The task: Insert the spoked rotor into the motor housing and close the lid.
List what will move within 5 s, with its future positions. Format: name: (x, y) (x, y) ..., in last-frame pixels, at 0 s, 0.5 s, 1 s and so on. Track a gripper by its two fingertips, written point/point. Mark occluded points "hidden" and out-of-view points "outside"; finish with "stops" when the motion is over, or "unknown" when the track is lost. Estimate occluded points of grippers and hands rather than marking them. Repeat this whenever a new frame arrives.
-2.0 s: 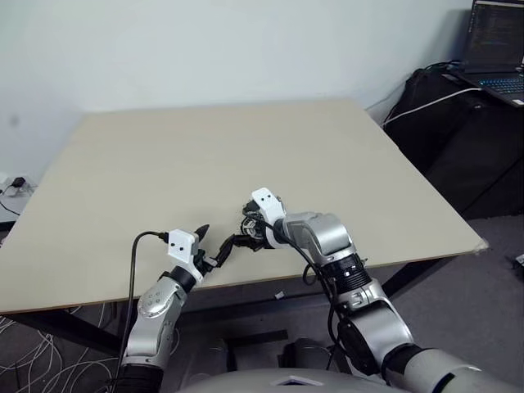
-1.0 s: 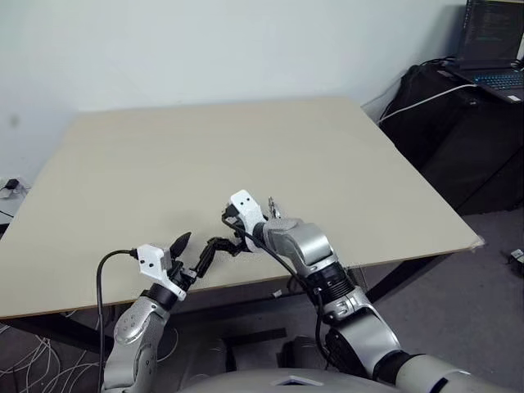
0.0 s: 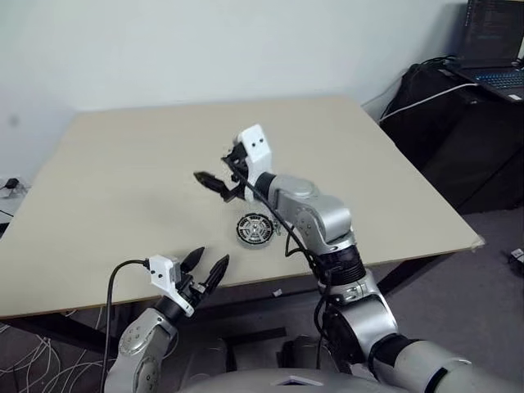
gray hinged lid: (274, 216) (274, 216) (276, 215) (270, 216) (258, 221) (250, 228) stops
left gripper: (205, 246)/(228, 255) (206, 252)/(228, 260) (203, 251)/(224, 260) (202, 250)/(222, 260) (200, 251)/(220, 262) (196, 252)/(217, 263) (197, 252)/(218, 263) (205, 248)/(227, 261) (210, 245)/(232, 258) stops
right gripper: (194, 173)/(227, 157) (293, 192)/(325, 170) (287, 219)/(318, 201) (267, 222)/(297, 202) (252, 227)/(280, 205) (243, 233)/(271, 210) (240, 234)/(267, 211) (241, 232)/(266, 210) (240, 232)/(265, 211) (241, 234)/(264, 213) (242, 235)/(263, 215)

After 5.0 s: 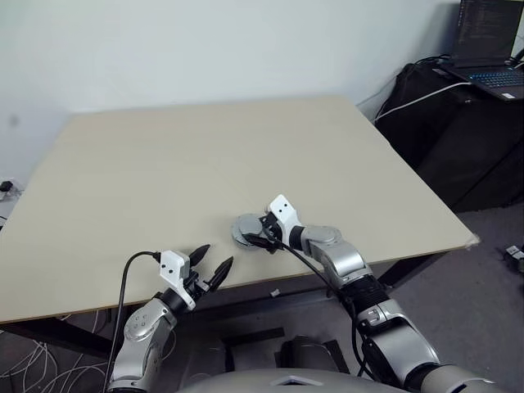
left gripper: (210, 244)/(233, 256) (212, 243)/(235, 256) (213, 242)/(237, 254) (213, 242)/(237, 254) (213, 242)/(237, 254) (213, 242)/(237, 254) (213, 243)/(237, 255) (217, 246)/(228, 252) (220, 250)/(223, 251) stops

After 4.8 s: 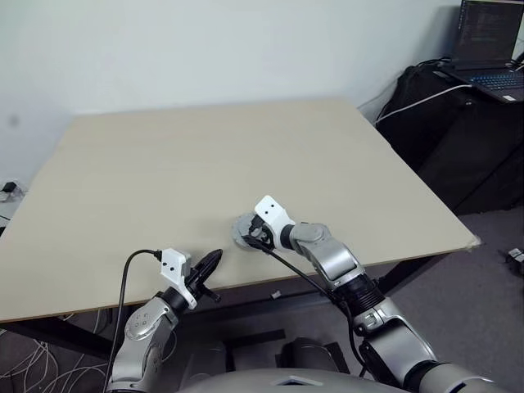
left gripper: (220, 249)/(222, 251) (221, 251)/(224, 252) (221, 251)/(224, 252) (219, 249)/(222, 252) (223, 223)/(225, 225) (232, 210)/(234, 213) (240, 220)/(241, 222) (245, 222)/(246, 224) (250, 223)/(251, 226) stops

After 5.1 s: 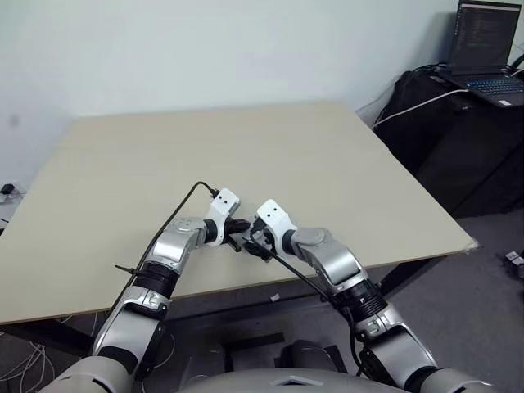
left gripper: (251, 223)/(251, 225) (251, 223)/(252, 225) (252, 223)/(253, 225) (254, 222)/(255, 224) (253, 222)/(254, 224) (253, 222)/(254, 224) (253, 222)/(254, 224) (253, 222)/(253, 224) (250, 221)/(250, 223) (245, 221)/(246, 223) (240, 220)/(241, 223)
right gripper: (242, 244)/(262, 218) (241, 233)/(267, 213) (266, 242)/(293, 239) (276, 234)/(292, 244) (268, 214)/(281, 228) (258, 220)/(270, 235) (254, 226)/(267, 241) (250, 229)/(263, 244) (246, 228)/(258, 242) (250, 223)/(261, 238) (248, 215)/(259, 230)

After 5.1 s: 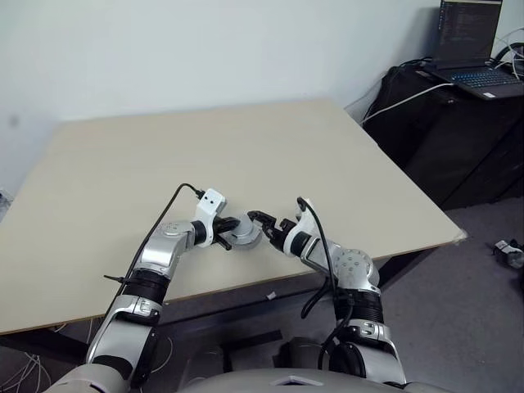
left gripper: (239, 220)/(240, 223) (241, 220)/(242, 223) (241, 220)/(242, 223) (241, 220)/(242, 223) (240, 220)/(241, 223) (239, 220)/(240, 222) (238, 220)/(239, 223) (236, 220)/(236, 222) (231, 218)/(232, 220) (227, 222)/(228, 224) (223, 208)/(224, 209)
right gripper: (247, 213)/(259, 228) (247, 215)/(259, 231) (245, 222)/(256, 236) (242, 227)/(255, 240) (244, 227)/(255, 241) (243, 226)/(254, 241) (239, 227)/(251, 242) (238, 228)/(249, 241) (241, 228)/(248, 239) (244, 226)/(249, 236) (244, 224)/(250, 234)

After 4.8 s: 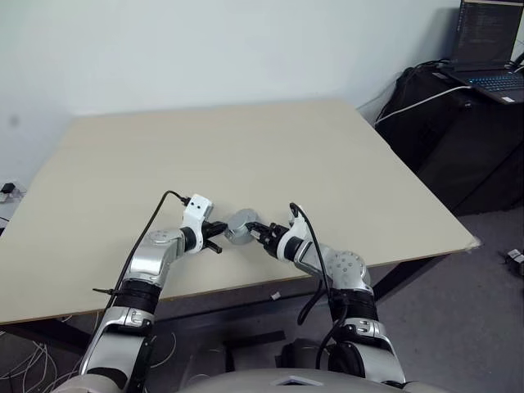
gray motor housing: (242, 228) (242, 227) (242, 216) (242, 206) (236, 206) (230, 210) (224, 216) (219, 222) (219, 226) stops
gray hinged lid: (241, 221) (240, 219) (240, 209) (241, 199) (234, 201) (228, 205) (222, 210) (218, 216) (217, 220) stops
left gripper: (227, 224)/(228, 227) (216, 183)/(219, 183) (209, 206)/(211, 206) (202, 230)/(203, 228) (206, 239)/(203, 229) (210, 239)/(200, 225) (212, 239)/(202, 225) (215, 238)/(206, 223) stops
right gripper: (245, 224)/(250, 234) (244, 223)/(250, 233) (246, 214)/(251, 225) (248, 204)/(253, 216) (243, 205)/(248, 217) (236, 209)/(243, 220) (231, 213)/(238, 225) (227, 219)/(235, 230) (225, 223)/(234, 233) (225, 218)/(234, 230) (224, 211)/(236, 227)

